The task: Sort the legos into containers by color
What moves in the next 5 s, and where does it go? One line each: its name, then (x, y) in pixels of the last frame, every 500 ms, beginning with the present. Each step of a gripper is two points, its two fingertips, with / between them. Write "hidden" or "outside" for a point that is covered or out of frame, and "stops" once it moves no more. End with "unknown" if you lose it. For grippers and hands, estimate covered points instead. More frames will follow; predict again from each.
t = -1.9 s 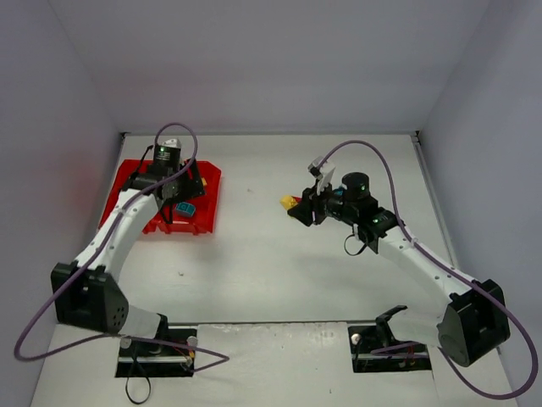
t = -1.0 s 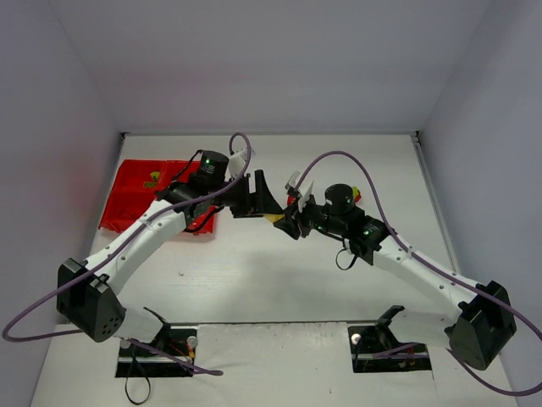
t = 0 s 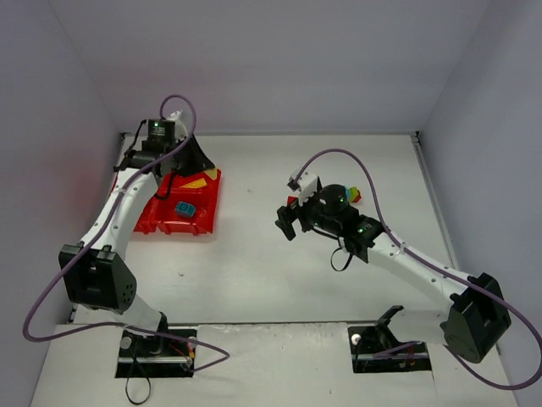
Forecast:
yellow lego brick: (210, 172) (202, 180) (197, 182) (196, 182) (196, 182) (196, 182) (196, 182) (196, 182) hidden hidden hidden
long red lego brick: (297, 202) (297, 202) (297, 202) (297, 202) (297, 202) hidden hidden hidden (293, 204) (288, 202) (286, 207)
left gripper: (214, 169)/(211, 165) (204, 170)/(182, 176) (202, 162)/(187, 137) (207, 203)/(204, 171) (209, 218)/(208, 187) (209, 218)/(208, 187) (209, 218)/(209, 187) (216, 215)/(211, 184) (236, 208)/(220, 174) (263, 205)/(242, 167) (286, 214)/(271, 174)
right gripper: (276, 222)/(282, 208) (298, 224)/(296, 195) (312, 214)/(311, 181) (300, 203)/(316, 196) (288, 203)/(310, 206) (285, 207)/(304, 211) (286, 211)/(301, 213) (289, 212)/(302, 214) (291, 214)/(303, 212) (288, 216)/(302, 207) (287, 222)/(302, 211)

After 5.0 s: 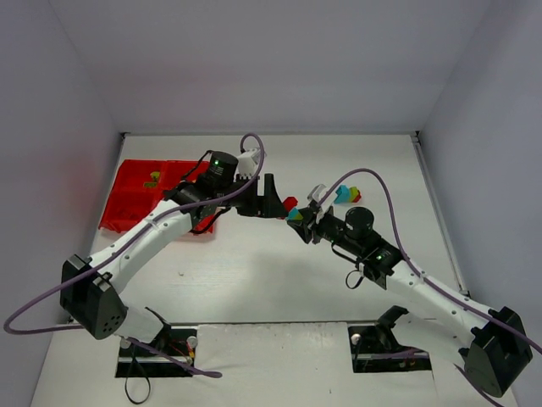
long red lego brick: (286, 208) (284, 209) (281, 209) (275, 214) (260, 240) (225, 296) (219, 304) (214, 310) stops
left gripper: (287, 215)/(272, 175) (285, 214)/(280, 207) (283, 213)/(278, 207) (278, 212)/(272, 201) (274, 208)/(261, 176) (264, 214)/(253, 177) (247, 247)/(228, 231) (230, 281)/(202, 286) (222, 297)/(190, 311) (226, 301)/(192, 316) (229, 306)/(201, 316)

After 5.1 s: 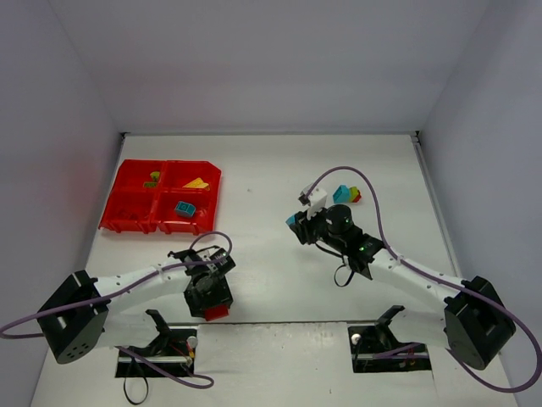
long red lego brick: (216, 312) (214, 264) (184, 212) (135, 194) hidden (127, 213) hidden (127, 213) stops
small teal lego brick: (291, 221) (291, 221) (291, 221) (291, 221) (290, 222) (288, 222) (281, 218) (269, 217) stops
lime green lego brick: hidden hidden hidden hidden hidden hidden (288, 220) (276, 219) stops
left gripper: (229, 307)/(203, 315) (227, 259)/(201, 270) (200, 205)/(174, 218) (154, 185)/(128, 201) (152, 188)/(124, 206) (171, 183)/(144, 190) (240, 186)/(220, 149) (276, 205)/(257, 165) (278, 212)/(266, 185) (279, 214)/(274, 208) (280, 216)/(275, 210)
right gripper: (290, 226)/(299, 215) (290, 226)/(299, 215) (290, 226)/(299, 215) (290, 226)/(299, 215) (289, 227)/(298, 216) (286, 228)/(297, 217) (279, 225)/(292, 214) (268, 225)/(281, 213) stops

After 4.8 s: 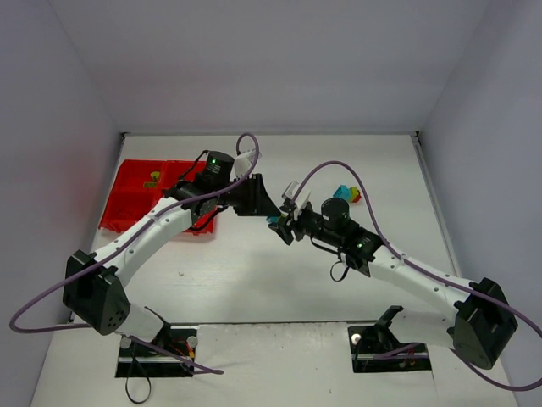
small teal lego brick: (272, 218) (269, 220) (266, 220) (264, 219) (242, 208) (201, 200) (181, 208) hidden hidden hidden hidden
left gripper: (281, 215)/(276, 209) (277, 217)/(272, 211) (274, 217)/(270, 210) (272, 215)/(268, 209) (250, 205)/(246, 199) (206, 197)/(197, 198) (196, 202)/(186, 198) (244, 196)/(235, 159) (286, 221)/(277, 179) (289, 228)/(285, 217) (281, 224)/(277, 219)
right gripper: (268, 226)/(283, 212) (268, 227)/(282, 214) (268, 228)/(280, 216) (266, 228)/(279, 216) (271, 232)/(283, 221) (276, 235)/(287, 224) (277, 234)/(288, 224) (278, 233)/(290, 222) (278, 233)/(291, 222) (278, 234)/(291, 223) (275, 238)/(298, 226)

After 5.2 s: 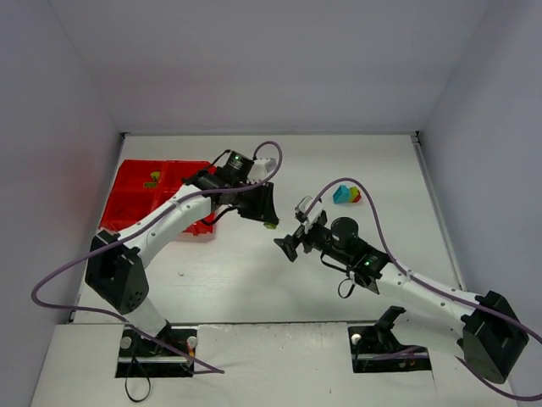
lime green lego brick: (270, 224) hidden hidden hidden hidden hidden (139, 180) hidden (129, 185) stops
left gripper: (278, 223)/(274, 218) (211, 188)/(206, 186) (164, 170)/(155, 173) (160, 170)/(152, 172) (156, 168)/(148, 172) (155, 169)/(141, 174) (162, 161)/(140, 157) (191, 165)/(175, 132) (224, 192)/(215, 159) (227, 202)/(221, 168) (229, 203)/(222, 169)
right gripper: (274, 240)/(301, 227) (277, 236)/(301, 223) (280, 232)/(303, 219) (287, 223)/(308, 212) (295, 213)/(316, 204) (299, 211)/(319, 201) (307, 210)/(326, 194) (333, 203)/(351, 188) (345, 185)/(376, 204) (342, 178)/(373, 205) (339, 187)/(362, 207)

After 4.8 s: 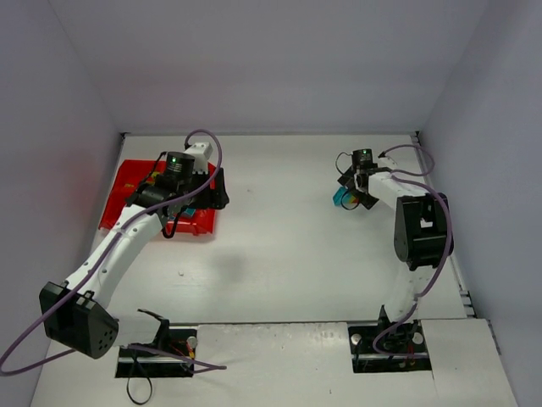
large teal lego piece: (341, 197) (341, 207) (327, 204) (312, 199) (304, 196) (303, 196) (302, 197) (298, 206) (293, 215) (286, 220) (275, 227)
yellow-green lego piece: (352, 198) hidden hidden hidden hidden hidden hidden hidden hidden hidden (320, 230)
small red lego brick: (357, 200) hidden (327, 187) (311, 180) (301, 176) (299, 177) (298, 177) (293, 183) (294, 188) hidden hidden
left gripper: (228, 203)/(222, 169) (229, 203)/(223, 169) (243, 205)/(231, 170) (280, 209)/(256, 176) (301, 207)/(270, 178) (306, 204)/(290, 192) (305, 205)/(298, 199) (294, 212)/(289, 206) (287, 218)/(283, 212) (280, 224)/(276, 218) (271, 230)/(268, 224)
right gripper: (340, 181)/(369, 208) (339, 193)/(355, 207) (322, 191)/(333, 201) (304, 184)/(316, 196) (295, 181)/(307, 194) (292, 182)/(306, 193) (291, 182)/(305, 194) (287, 190)/(300, 200) (287, 195)/(300, 204) (298, 208)/(311, 214) (312, 226)/(324, 229)

